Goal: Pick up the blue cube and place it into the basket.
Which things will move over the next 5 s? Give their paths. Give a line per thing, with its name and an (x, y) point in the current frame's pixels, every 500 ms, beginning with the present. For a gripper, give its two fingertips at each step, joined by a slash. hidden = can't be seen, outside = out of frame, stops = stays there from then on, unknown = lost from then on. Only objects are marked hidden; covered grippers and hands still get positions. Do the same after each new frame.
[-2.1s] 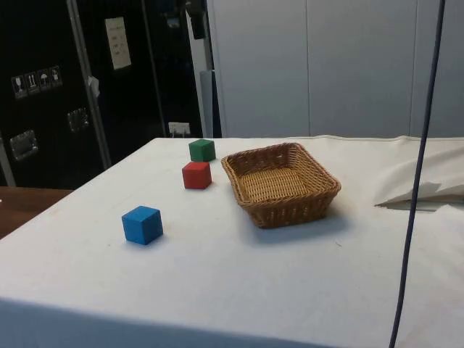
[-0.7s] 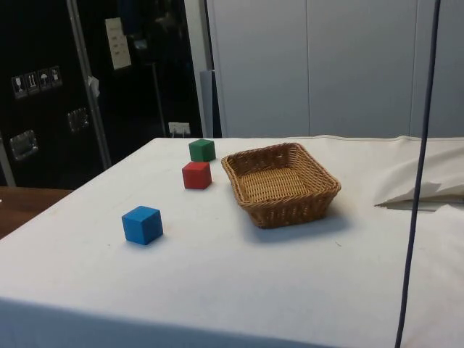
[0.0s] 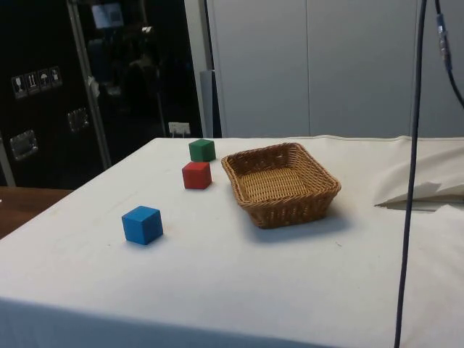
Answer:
blue cube: (142, 225) (142, 225) (142, 225) (142, 225) (142, 225) (142, 225) (142, 225) (142, 225) (142, 225) (141, 213) (140, 185)
robot gripper: (122, 116)/(153, 99) (113, 137)/(146, 118) (106, 164)/(140, 145) (109, 185)/(141, 164) (116, 201)/(148, 180) (121, 211)/(153, 189) (121, 221)/(154, 199) (123, 232)/(153, 212) (130, 236)/(151, 220) (129, 225)/(150, 209) (127, 199)/(149, 181)

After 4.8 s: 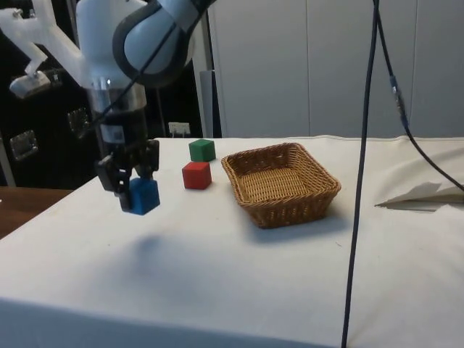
blue cube: (140, 196) (140, 170) (152, 139) (165, 134) (189, 129) (214, 127) (239, 131) (257, 136) (264, 145) (270, 154) (272, 173)
robot gripper: (127, 209)/(149, 191) (126, 183)/(149, 165) (138, 152)/(160, 135) (152, 146)/(172, 130) (178, 140)/(195, 126) (204, 138)/(219, 124) (231, 141)/(244, 127) (250, 146)/(261, 132) (257, 155)/(267, 140) (263, 165)/(272, 149) (264, 184)/(274, 166)

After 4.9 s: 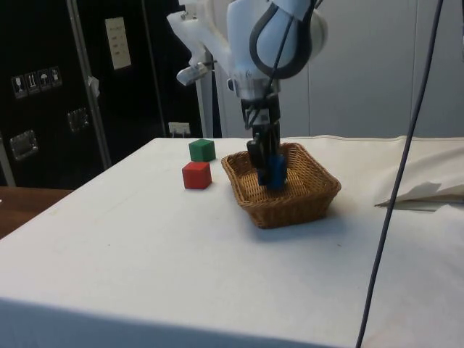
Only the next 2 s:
robot gripper: (265, 183)/(274, 165) (263, 189)/(276, 167) (259, 171)/(272, 152) (255, 153)/(268, 137) (253, 142)/(266, 128)

